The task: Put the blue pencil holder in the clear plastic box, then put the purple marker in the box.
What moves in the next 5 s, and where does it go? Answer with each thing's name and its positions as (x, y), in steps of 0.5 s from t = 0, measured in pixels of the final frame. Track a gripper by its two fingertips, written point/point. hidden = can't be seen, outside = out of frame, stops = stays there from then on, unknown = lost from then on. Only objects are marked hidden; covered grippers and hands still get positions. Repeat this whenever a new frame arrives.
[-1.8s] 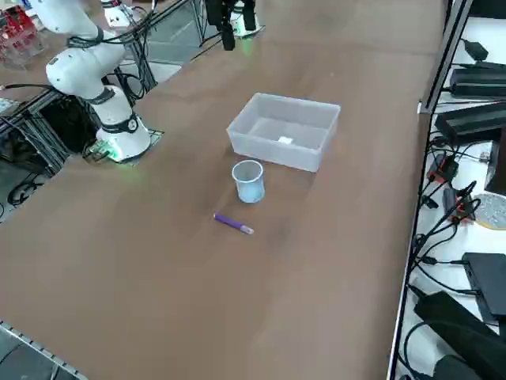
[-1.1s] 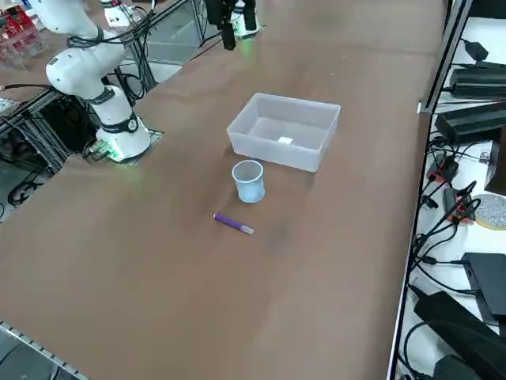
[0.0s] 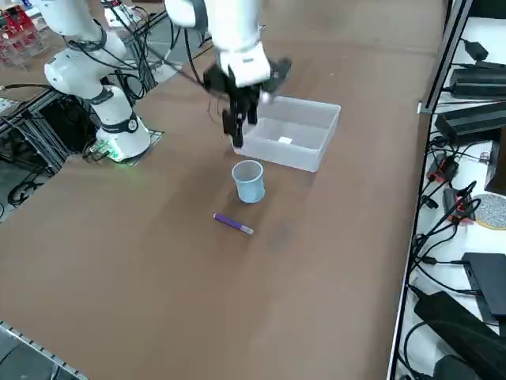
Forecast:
blue pencil holder: (249, 181) (249, 181) (249, 181) (249, 181) (249, 174) (249, 165) (248, 156) (260, 142) (277, 126) (293, 111) (298, 113)
gripper: (238, 149)/(252, 127) (237, 171)/(249, 151) (236, 187)/(247, 168) (235, 191)/(245, 175) (236, 192)/(243, 180) (242, 187)/(243, 186) (240, 168)/(241, 166) (265, 105)/(266, 104) (283, 93)/(284, 92) (291, 109)/(291, 108) (293, 118)/(294, 117)

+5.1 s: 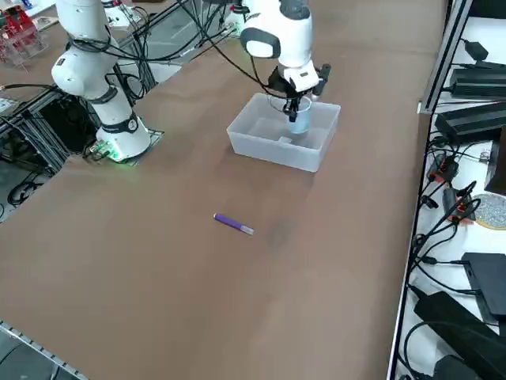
gripper: (293, 120)/(294, 118) (292, 122)/(292, 121) (291, 127)/(294, 120) (291, 127)/(300, 108) (275, 120)/(288, 99) (258, 168)/(274, 147) (241, 209)/(259, 189) (226, 222)/(242, 203) (223, 229)/(238, 211) (225, 232)/(237, 215) (226, 231)/(236, 218)

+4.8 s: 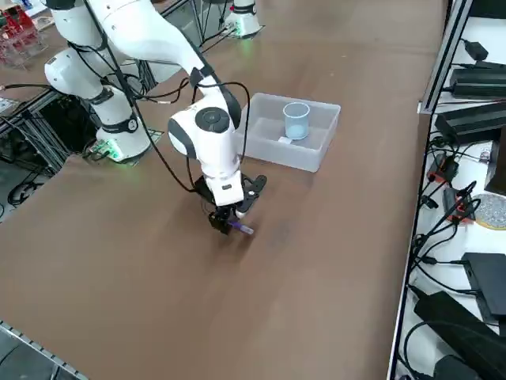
purple marker: (233, 224) (235, 223) (236, 221) (238, 220) (250, 184) (262, 147) (278, 122) (287, 114) (288, 124) (289, 131) hidden
gripper: (225, 232)/(237, 216) (227, 231)/(235, 219) (231, 226)/(234, 222) (234, 223)/(237, 219) (241, 196)/(244, 192) (261, 152)/(264, 148) (283, 118)/(285, 115) (287, 112)/(289, 109) (290, 123)/(292, 121) (286, 136)/(286, 134) (281, 142)/(282, 141)

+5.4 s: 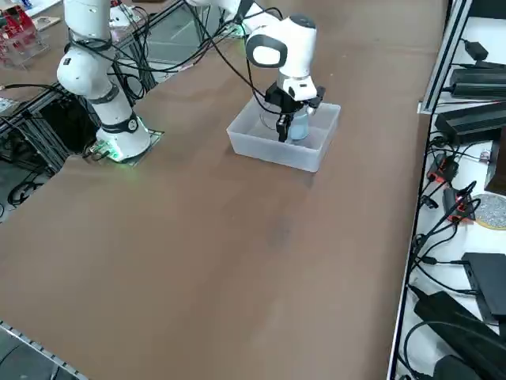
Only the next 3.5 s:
gripper: (282, 141)/(283, 141) (289, 128)/(294, 120) (289, 95)/(300, 80) (285, 70)/(297, 54) (271, 58)/(283, 42) (264, 54)/(279, 37) (247, 49)/(263, 30) (235, 47)/(252, 29)

